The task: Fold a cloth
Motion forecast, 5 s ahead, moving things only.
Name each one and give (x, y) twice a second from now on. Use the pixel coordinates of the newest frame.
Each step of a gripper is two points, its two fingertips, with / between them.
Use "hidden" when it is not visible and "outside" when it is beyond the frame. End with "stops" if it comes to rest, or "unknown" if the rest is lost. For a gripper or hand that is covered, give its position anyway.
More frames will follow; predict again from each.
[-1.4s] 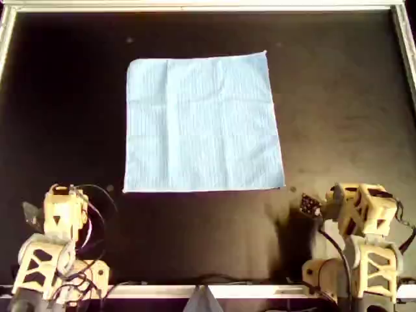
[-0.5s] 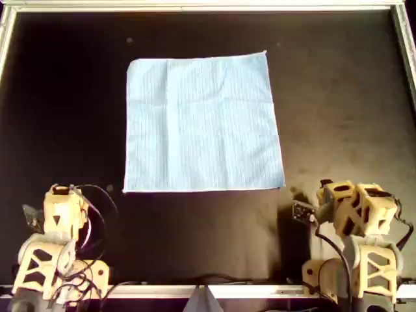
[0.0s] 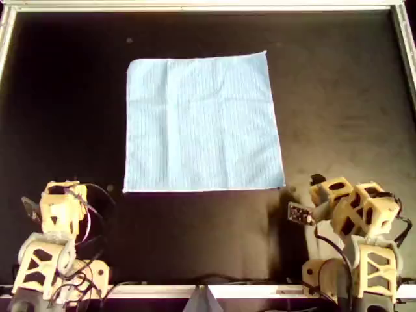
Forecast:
light blue cloth: (202, 125) (202, 125) (202, 125) (202, 125) (202, 125) (202, 125) (202, 125) (202, 125) (201, 126) (202, 135) (201, 128)
left gripper: (73, 191)/(76, 191) (88, 198)/(90, 196) (103, 204)/(105, 201) (111, 207)/(112, 200) (121, 196)/(119, 187) (131, 186)/(128, 175) (136, 182)/(132, 170) (135, 179)/(133, 174) (135, 178)/(134, 176) (131, 192)/(130, 190) (133, 174)/(133, 172)
right gripper: (312, 178)/(315, 175) (297, 184)/(300, 181) (282, 189)/(284, 186) (275, 190)/(282, 184) (274, 187)/(276, 178) (273, 182)/(273, 171) (271, 179)/(270, 169) (271, 178)/(270, 173) (271, 178)/(271, 176) (277, 196)/(277, 193) (280, 169)/(280, 166)

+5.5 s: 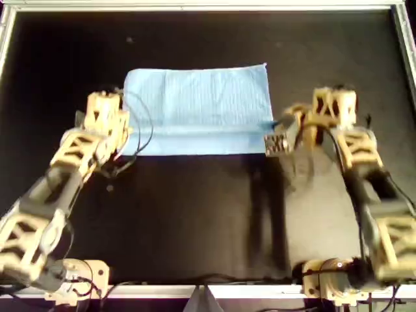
light blue cloth: (198, 112) (198, 105) (197, 101) stops
left gripper: (126, 129)/(125, 127) (133, 102)/(132, 100) (134, 89)/(133, 87) (127, 89)/(126, 86) (124, 90)/(121, 81) (101, 85)/(98, 75) (78, 80)/(75, 69) (58, 91)/(55, 80) (41, 126)/(40, 117) (36, 154)/(38, 147) (79, 153)/(84, 147)
right gripper: (272, 127)/(272, 124) (268, 95)/(269, 92) (265, 79)/(266, 76) (264, 78)/(265, 74) (268, 76)/(269, 67) (283, 69)/(285, 60) (298, 62)/(301, 54) (320, 73)/(323, 66) (351, 111)/(354, 104) (369, 140)/(373, 135) (335, 136)/(339, 134)

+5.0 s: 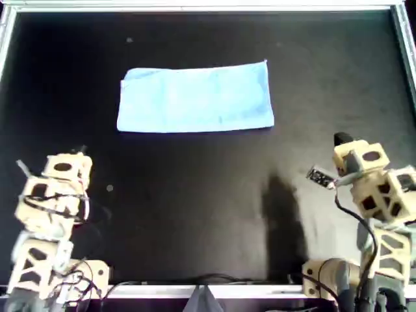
left gripper: (79, 153)/(84, 147) (80, 155)/(85, 149) (81, 157)/(87, 152) (83, 157)/(89, 153) (85, 165)/(92, 162) (85, 165)/(92, 162) (82, 161)/(88, 155) (92, 160)/(94, 151) (102, 156)/(101, 145) (111, 145)/(108, 134) (118, 135)/(115, 125)
right gripper: (335, 136)/(339, 134) (332, 142)/(336, 140) (328, 148)/(332, 145) (342, 136)/(347, 135) (338, 141)/(343, 138) (334, 147)/(339, 144) (327, 148)/(335, 142) (302, 156)/(307, 147) (283, 157)/(285, 148) (272, 149)/(275, 140) (263, 138)/(267, 128)

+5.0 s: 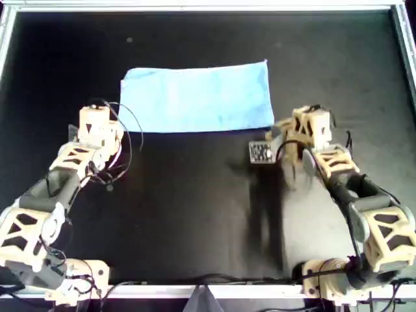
light blue cloth: (196, 99) (196, 99) (196, 99) (196, 99) (196, 99) (196, 99) (197, 101) (203, 115) (205, 131) (205, 139) (205, 141)
left gripper: (118, 135)/(115, 125) (121, 125)/(118, 116) (121, 125)/(118, 116) (121, 125)/(118, 116) (122, 124)/(119, 115) (123, 122)/(121, 117) (123, 121)/(123, 119) (128, 135)/(128, 133) (129, 153)/(128, 151) (126, 163)/(126, 160) (126, 165)/(125, 159)
right gripper: (263, 138)/(267, 128) (263, 128)/(264, 118) (264, 130)/(266, 120) (263, 126)/(266, 116) (262, 120)/(264, 110) (261, 118)/(263, 112) (262, 119)/(264, 117) (268, 133)/(269, 131) (272, 149)/(273, 147) (273, 157)/(274, 155) (273, 160)/(276, 154)

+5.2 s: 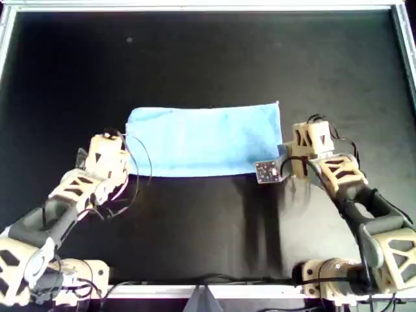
left gripper: (126, 166)/(124, 157) (105, 156)/(106, 145) (77, 150)/(83, 140) (69, 159)/(75, 152) (75, 175)/(81, 172) (76, 179)/(82, 175) stops
right gripper: (273, 160)/(277, 151) (288, 154)/(291, 144) (310, 158)/(314, 149) (325, 162)/(331, 155) (321, 168)/(326, 161) (312, 185)/(316, 178) (299, 185)/(305, 177) (285, 181)/(294, 171) (281, 177)/(288, 167) (278, 173)/(284, 163) (276, 169)/(280, 159)

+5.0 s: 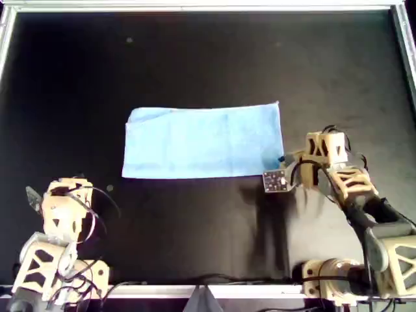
light blue cloth: (205, 142) (206, 143) (207, 143) (195, 142) (180, 140) (171, 139) (170, 140) stops
right gripper: (276, 169)/(280, 159) (276, 168)/(279, 161) (277, 167)/(278, 163) (236, 157)/(237, 154) (185, 145)/(187, 142) (163, 137)/(165, 133) (183, 136)/(187, 128) (204, 136)/(209, 123) (242, 135)/(247, 123) (292, 134)/(296, 127) (311, 144)/(315, 139)

